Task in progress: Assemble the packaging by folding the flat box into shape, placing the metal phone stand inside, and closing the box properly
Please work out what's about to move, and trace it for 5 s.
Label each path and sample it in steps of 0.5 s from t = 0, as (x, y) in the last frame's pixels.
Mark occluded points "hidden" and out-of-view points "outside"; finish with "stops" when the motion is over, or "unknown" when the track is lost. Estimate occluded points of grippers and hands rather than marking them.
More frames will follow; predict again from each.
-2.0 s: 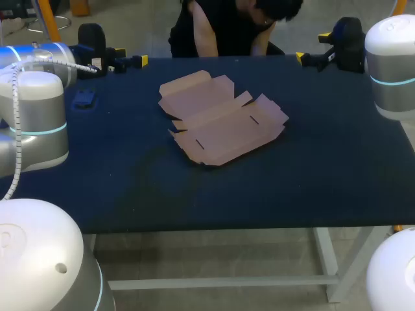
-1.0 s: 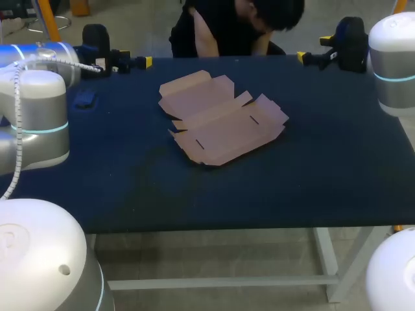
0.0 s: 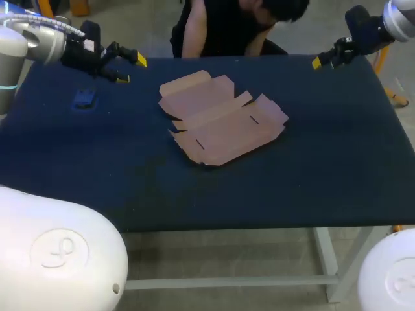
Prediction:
robot's left gripper: (132, 70) (133, 68) (132, 80) (139, 89) (139, 96) (138, 98) (140, 99) (138, 99) (138, 100) (135, 102) (133, 102)
robot's right gripper: (327, 64) (326, 63) (322, 72) (306, 85) (291, 95) (284, 104) (279, 109) (276, 109) (280, 112) (278, 121) (283, 121)

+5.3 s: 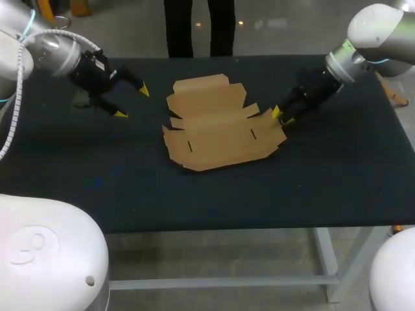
flat brown cardboard box: (220, 125) (220, 127) (218, 130) (213, 134) (209, 138) (209, 142) (210, 145) stops
robot's left gripper: (133, 102) (134, 102) (133, 103) (131, 105) (130, 107) (132, 108) (133, 108) (134, 108) (136, 104) (138, 107) (137, 112)
robot's right gripper: (282, 118) (275, 120) (275, 125) (269, 132) (268, 142) (269, 147) (269, 151) (275, 146) (294, 115) (299, 104) (297, 104)

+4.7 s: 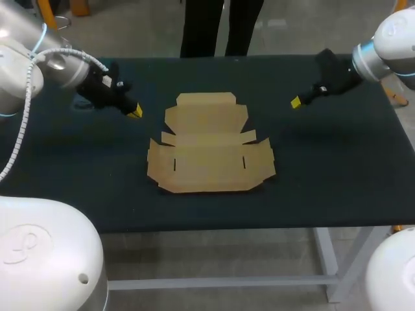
robot's left gripper: (137, 112) (137, 111) (140, 117) (145, 124) (150, 129) (150, 132) (150, 135) (150, 137) (154, 139) (156, 141) (157, 142)
robot's right gripper: (298, 104) (297, 104) (285, 110) (275, 119) (269, 126) (271, 129) (271, 133) (271, 135) (268, 138) (266, 139) (264, 137)

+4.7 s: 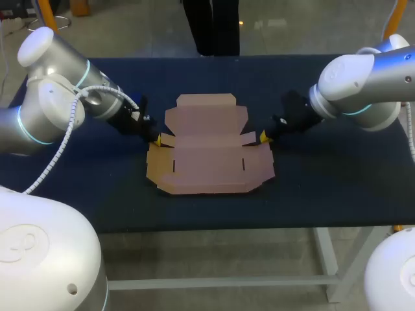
robot's left gripper: (157, 141) (159, 142) (161, 142) (161, 138) (164, 139) (168, 139) (171, 140) (174, 140) (176, 139) (179, 140) (181, 141)
robot's right gripper: (266, 139) (263, 136) (260, 137) (259, 136) (257, 135) (252, 136) (249, 136) (246, 137) (244, 137) (241, 139) (239, 140)

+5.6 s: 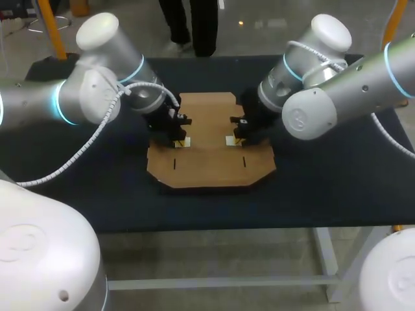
robot's left gripper: (181, 141) (171, 131) (160, 128) (149, 133) (139, 140) (131, 149) (129, 174) (133, 187) (133, 187) (143, 186) (145, 188)
robot's right gripper: (239, 139) (253, 131) (269, 129) (282, 133) (289, 138) (293, 145) (296, 160) (300, 177) (300, 179) (294, 182) (285, 183)

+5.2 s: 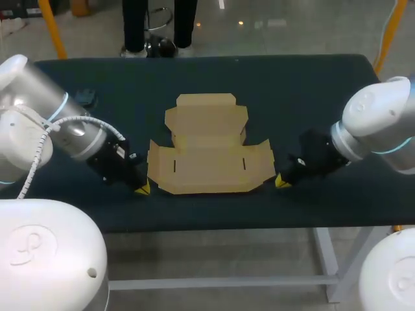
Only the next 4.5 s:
robot's left gripper: (145, 189) (145, 191) (151, 191) (154, 191) (154, 191) (155, 190) (154, 187) (159, 185) (165, 184) (170, 185)
robot's right gripper: (282, 184) (274, 184) (271, 185) (269, 185) (265, 185) (262, 183) (260, 182) (256, 180) (253, 180) (251, 180)

